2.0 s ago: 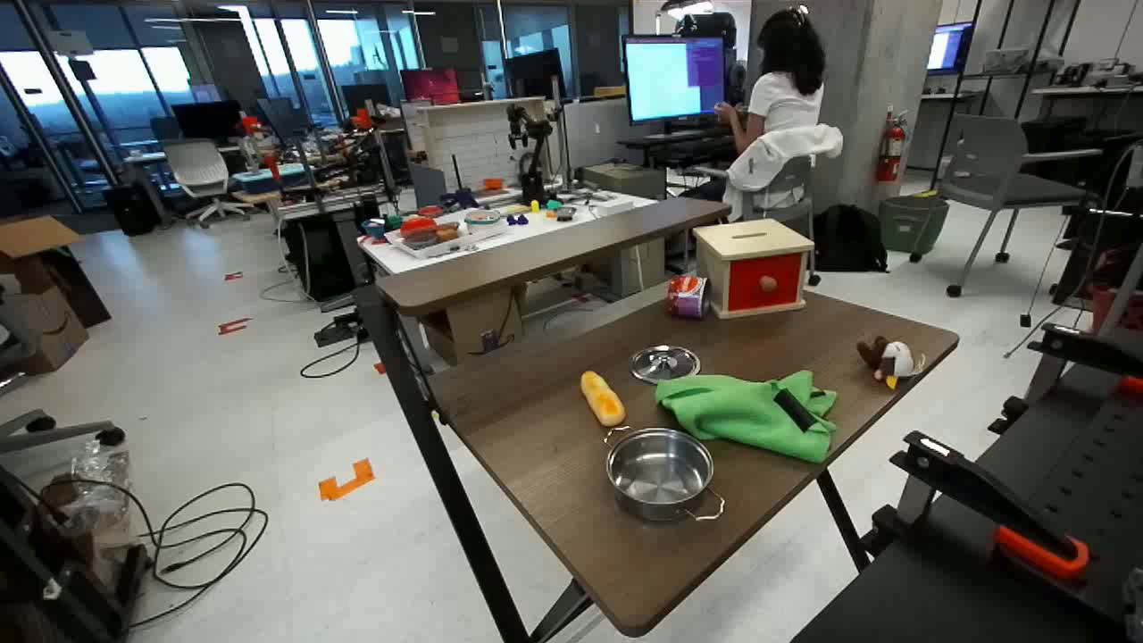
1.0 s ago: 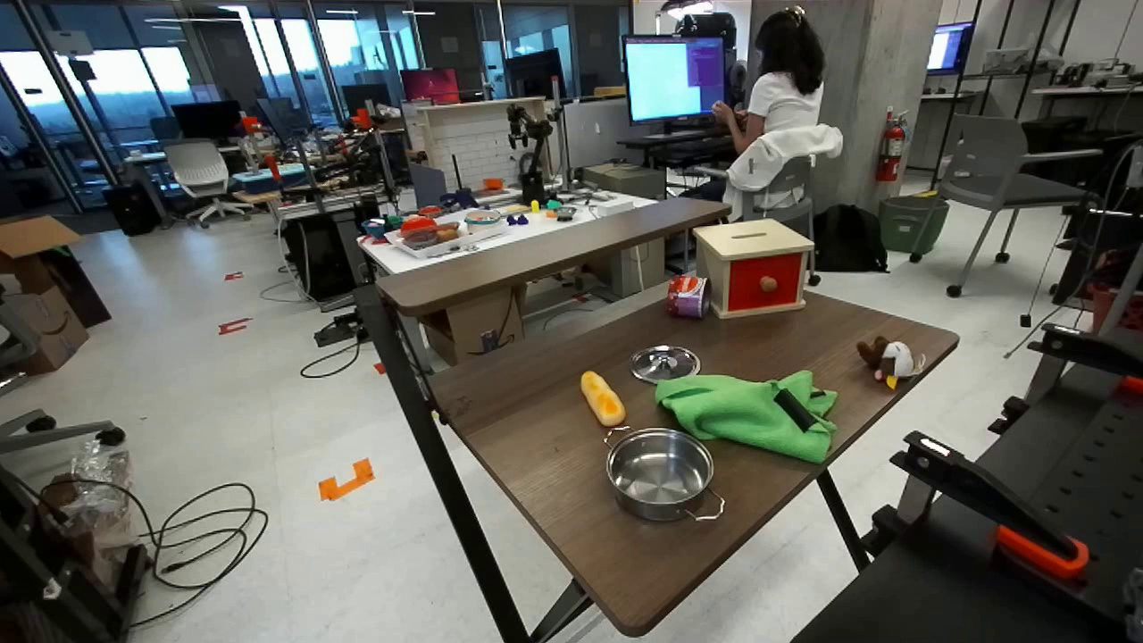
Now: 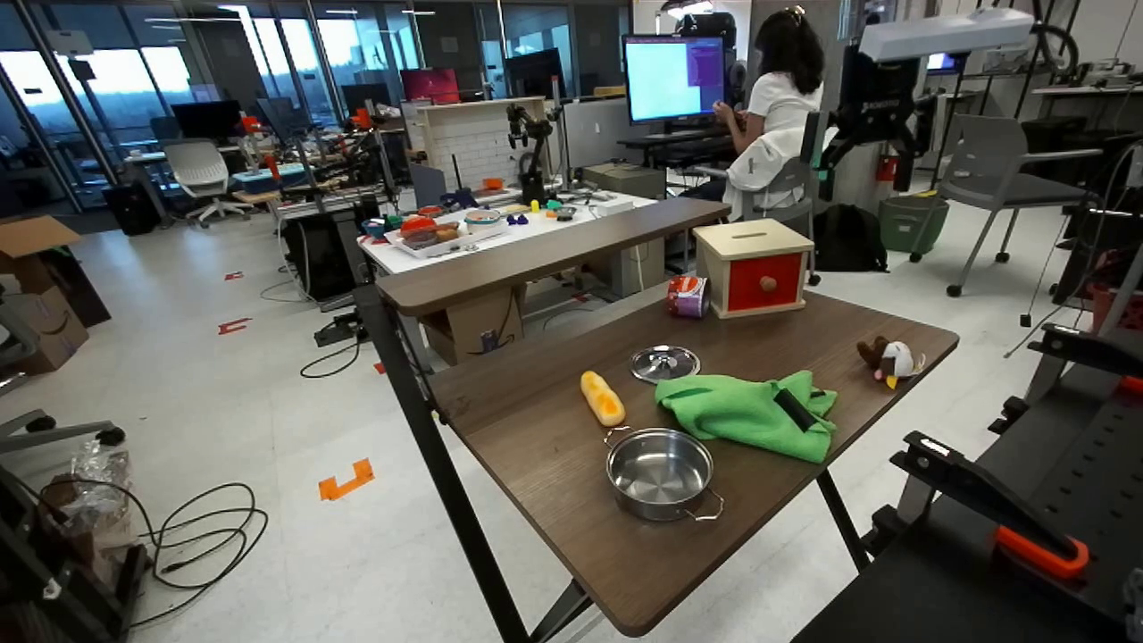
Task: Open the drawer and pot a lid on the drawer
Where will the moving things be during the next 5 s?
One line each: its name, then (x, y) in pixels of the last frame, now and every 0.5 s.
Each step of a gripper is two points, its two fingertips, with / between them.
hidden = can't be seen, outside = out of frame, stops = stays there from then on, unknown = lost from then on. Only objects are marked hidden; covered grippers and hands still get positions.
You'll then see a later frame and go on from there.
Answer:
gripper: (900, 190)/(830, 201) (873, 224)/(808, 232) (855, 245)/(793, 252) (843, 256)/(782, 263) (835, 265)/(777, 274) (821, 272)/(765, 282) (804, 282)/(761, 289) (785, 287)/(764, 291) (792, 281)/(763, 289) (780, 285)/(764, 289) (784, 289)/(769, 293)

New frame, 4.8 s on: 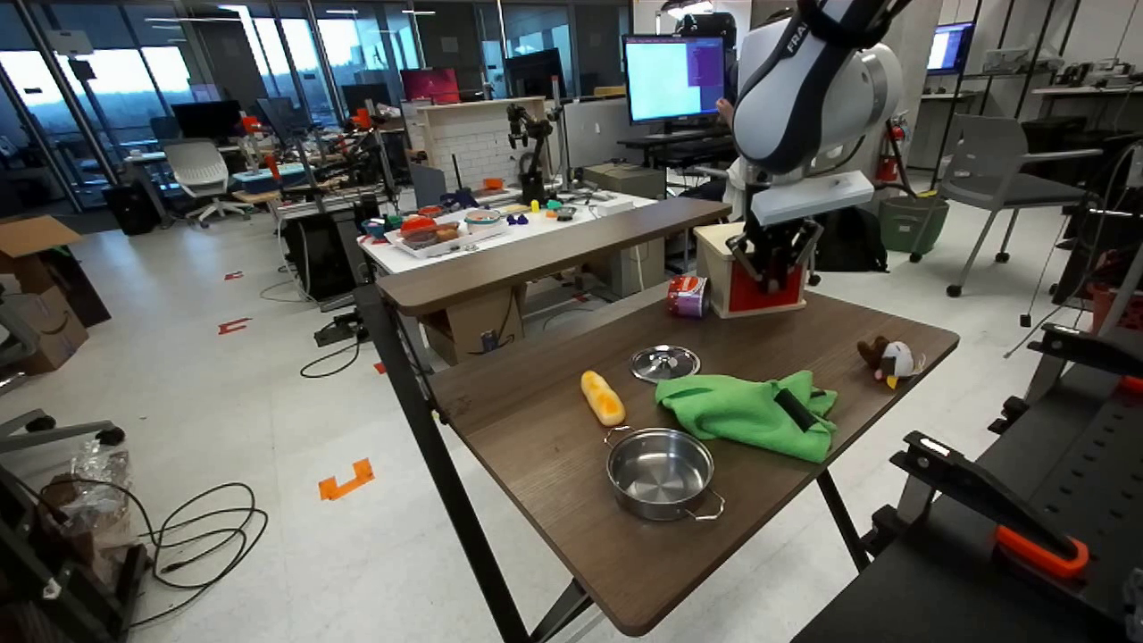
red wooden drawer: (757, 275) (766, 282) (776, 291) stops
gripper: (781, 287)/(766, 291) (790, 293)/(774, 298) (803, 304)/(787, 310) (845, 324)/(813, 338) (898, 310)/(836, 339) (835, 275)/(770, 297) (811, 270)/(747, 290) (805, 268)/(741, 287) (753, 289)/(692, 301) (719, 307)/(659, 321) (701, 321)/(642, 334)

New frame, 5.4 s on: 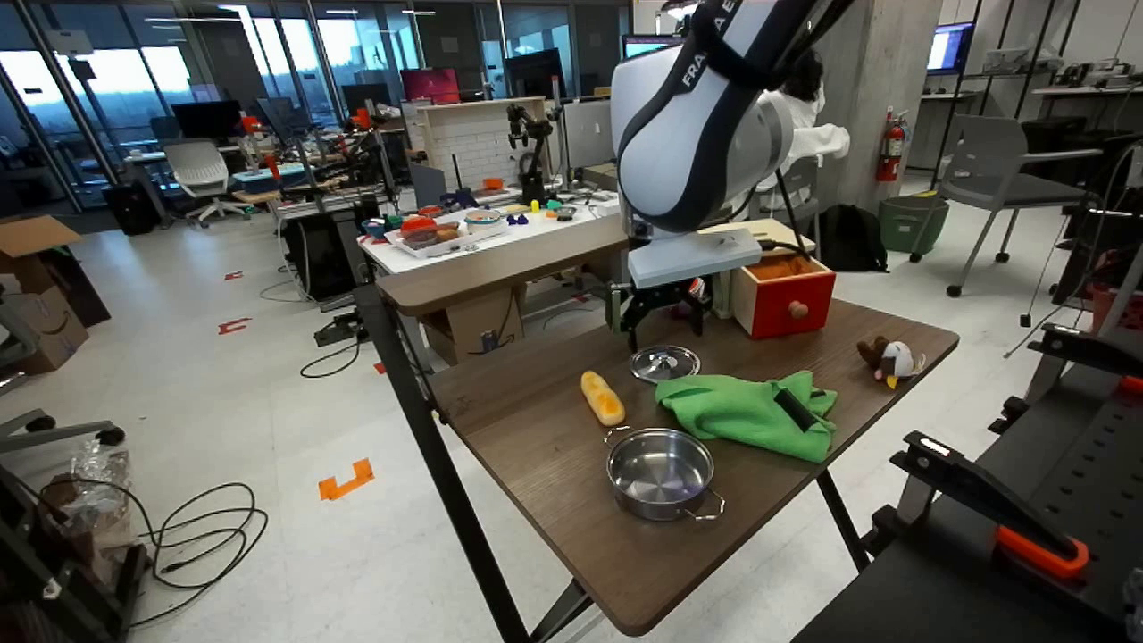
silver pot lid: (664, 364) (664, 364) (664, 364) (666, 363) (661, 348) (662, 368) (662, 387) (657, 403) (649, 426) (651, 441) (657, 452)
gripper: (695, 333)/(637, 348) (693, 341)/(636, 359) (682, 352)/(648, 362) (673, 355)/(661, 358) (668, 341)/(656, 344) (660, 323)/(647, 328) (667, 371)/(655, 379) (662, 387)/(651, 396) (646, 411)/(636, 422) (655, 422)/(645, 434) (659, 436)/(649, 448)

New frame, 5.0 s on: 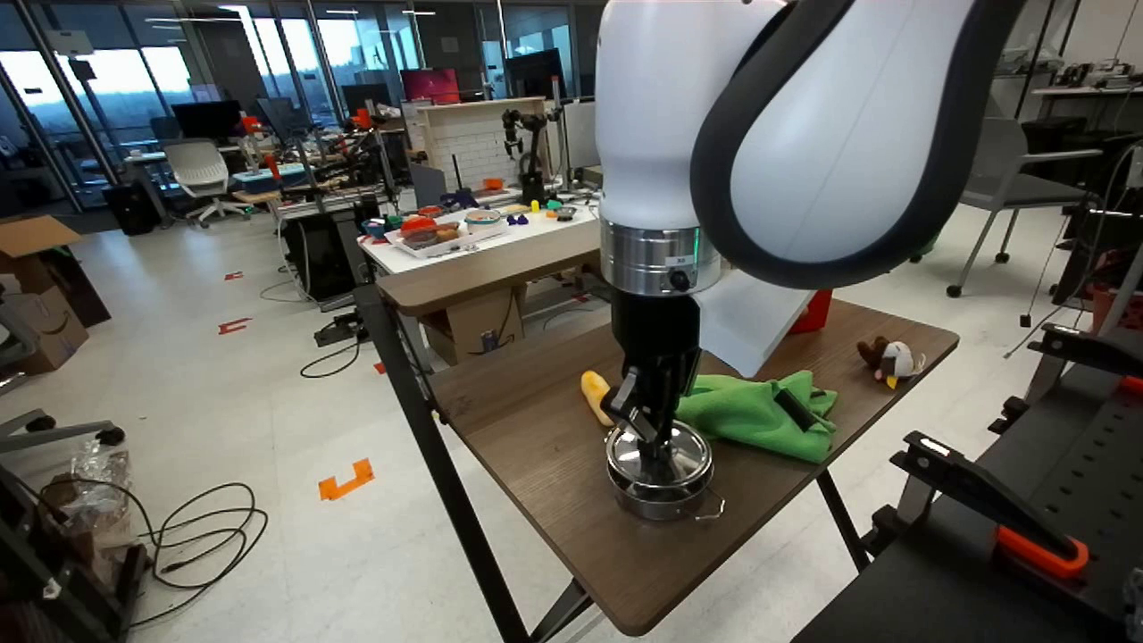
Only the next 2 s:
gripper: (659, 436)/(649, 448) (662, 443)/(652, 455) (659, 447)/(649, 459) (671, 437)/(644, 474) (658, 370)/(608, 419)

